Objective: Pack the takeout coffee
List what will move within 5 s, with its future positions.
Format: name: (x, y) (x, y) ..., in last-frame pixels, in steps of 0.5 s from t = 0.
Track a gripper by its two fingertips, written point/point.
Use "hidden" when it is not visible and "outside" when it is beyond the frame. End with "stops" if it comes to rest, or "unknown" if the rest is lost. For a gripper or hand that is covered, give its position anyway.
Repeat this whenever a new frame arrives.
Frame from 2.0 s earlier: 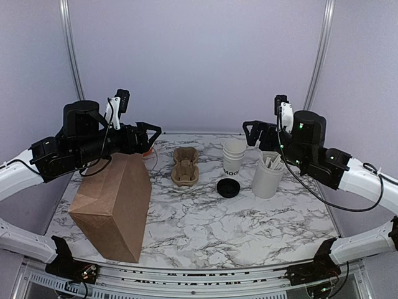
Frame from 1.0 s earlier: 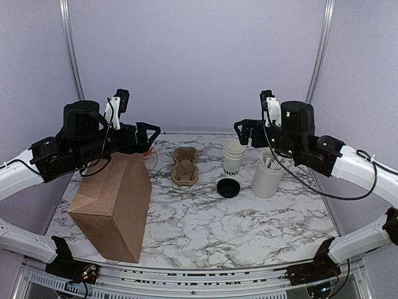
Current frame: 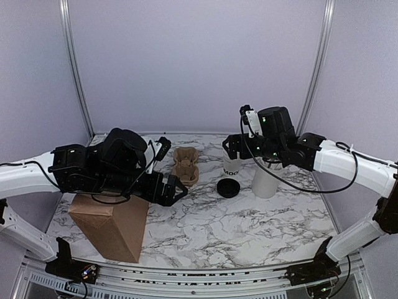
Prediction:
brown paper bag: (114, 202) (101, 199) (77, 195) (85, 191) (83, 191) (79, 191) (84, 176) (92, 156) (96, 152) stops
robot's left gripper: (161, 184)/(187, 192) (127, 189)/(154, 192) (98, 158)/(123, 156) (142, 169)/(166, 178) (135, 218)/(154, 231) (118, 226)/(140, 240) (112, 191)/(137, 199) (117, 165)/(140, 166) (129, 155)/(151, 156) (131, 143)/(152, 146) (119, 138)/(141, 142)
robot's right gripper: (224, 144)/(247, 141) (223, 145)/(246, 141) (219, 150)/(242, 147) (220, 151)/(243, 147) (222, 153)/(245, 149) (222, 155)/(245, 151) (222, 157)/(244, 153) (220, 160)/(243, 155) (212, 148)/(235, 142) (218, 146)/(230, 141) (225, 148)/(231, 146)

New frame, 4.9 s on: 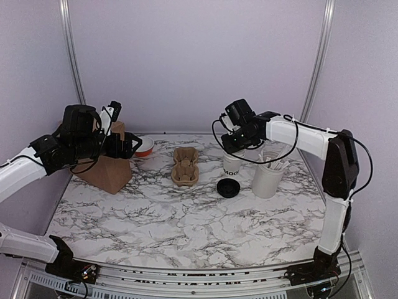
white paper cup: (234, 154) (234, 154) (234, 154) (233, 150) (229, 145) (219, 161) (206, 186) (194, 200) (188, 209) (186, 212) (185, 212)
robot's right gripper: (226, 148)/(232, 146) (224, 148)/(230, 145) (226, 150)/(228, 149) (225, 142)/(226, 142) (222, 133)/(222, 133) (205, 151)/(206, 150) (194, 183)/(194, 183) (183, 198)/(183, 198) (178, 207)/(178, 206) (172, 217)/(178, 210) (171, 204)/(182, 193)

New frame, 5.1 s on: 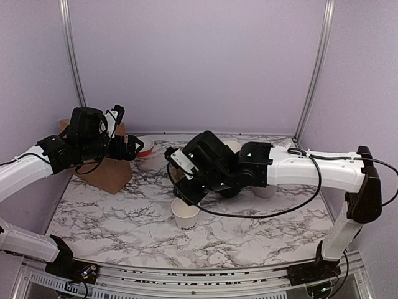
robot's right gripper: (175, 193)/(187, 183) (206, 182)/(217, 176) (217, 179)/(228, 175) (218, 185)/(226, 181) (219, 187)/(225, 184) (218, 189)/(222, 187) (216, 187)/(221, 185) (215, 188)/(220, 185) (215, 191)/(219, 189) (217, 190)/(218, 189) (218, 185)/(218, 185)

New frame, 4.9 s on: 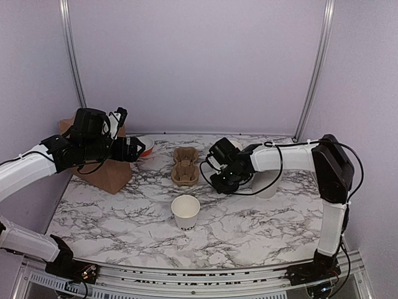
black cup lid: (225, 184) (215, 185) (212, 181) (210, 181) (213, 180) (215, 178) (216, 176) (215, 174) (215, 174) (210, 167) (198, 149)
black cup lid: (226, 185) (216, 186) (213, 182) (212, 182) (214, 181) (216, 179) (217, 178) (216, 176) (215, 177) (208, 181) (208, 181)
robot's left gripper: (122, 144)/(144, 147) (140, 155)/(161, 153) (182, 155)/(194, 150) (195, 163)/(203, 159) (203, 165)/(209, 161) (206, 168)/(211, 165) (208, 167)/(211, 165) (208, 168)/(211, 166) (209, 169)/(210, 169) (212, 171)/(213, 171) (198, 149)/(199, 149)
robot's right gripper: (218, 186)/(219, 186) (210, 186)/(211, 186) (205, 182)/(206, 181) (205, 182)/(205, 182) (207, 182)/(207, 182) (210, 181)/(211, 180) (211, 180)/(211, 180) (211, 177)/(211, 176) (213, 177)/(213, 177) (212, 177)/(218, 173) (210, 146)/(223, 141)

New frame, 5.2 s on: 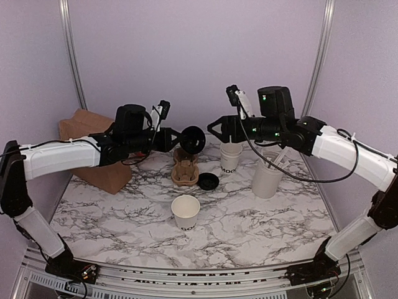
black cup lid: (193, 140) (171, 150) (166, 164) (163, 167) (165, 166) (168, 165) (170, 164) (176, 167) (179, 166) (181, 166) (180, 162)
robot's left gripper: (181, 138)/(182, 138) (161, 149)/(162, 150) (156, 165)/(158, 167) (157, 170)/(158, 172) (161, 169)/(162, 171) (164, 169)/(165, 171) (167, 169)/(168, 170) (175, 174)/(176, 176) (179, 173)/(180, 174) stops
robot's right gripper: (209, 128)/(223, 126) (210, 121)/(222, 124) (208, 131)/(219, 135) (217, 135)/(224, 145) (217, 136)/(222, 149) (213, 140)/(219, 154) (204, 143)/(210, 157) (195, 148)/(203, 161) (189, 155)/(196, 167) (184, 155)/(190, 167) (184, 156)/(186, 160)

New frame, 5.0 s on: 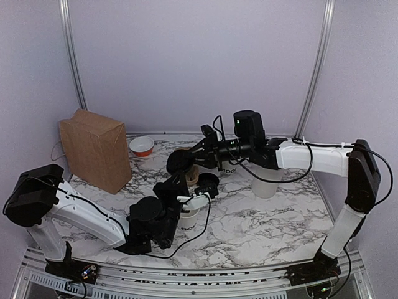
black cup lid: (180, 162) (181, 162) (183, 164) (187, 165) (190, 174) (191, 184) (189, 192) (188, 194) (187, 197) (186, 200) (185, 202)
robot's left gripper: (181, 172)/(182, 174) (175, 167)/(183, 180) (159, 164)/(179, 186) (140, 160)/(169, 179) (125, 162)/(146, 160) (143, 186)/(159, 181) (152, 195)/(166, 191) (154, 197)/(168, 194) (156, 200)/(170, 196) (156, 202)/(171, 199) (157, 203)/(172, 201)
robot's right gripper: (184, 156)/(186, 160) (184, 156)/(185, 159) (186, 158)/(188, 161) (190, 157)/(192, 160) (194, 170)/(196, 173) (194, 179)/(195, 182) (190, 185)/(190, 187) (187, 188)/(188, 190) (188, 190)/(189, 193) (189, 193)/(190, 195) (189, 195)/(191, 198)

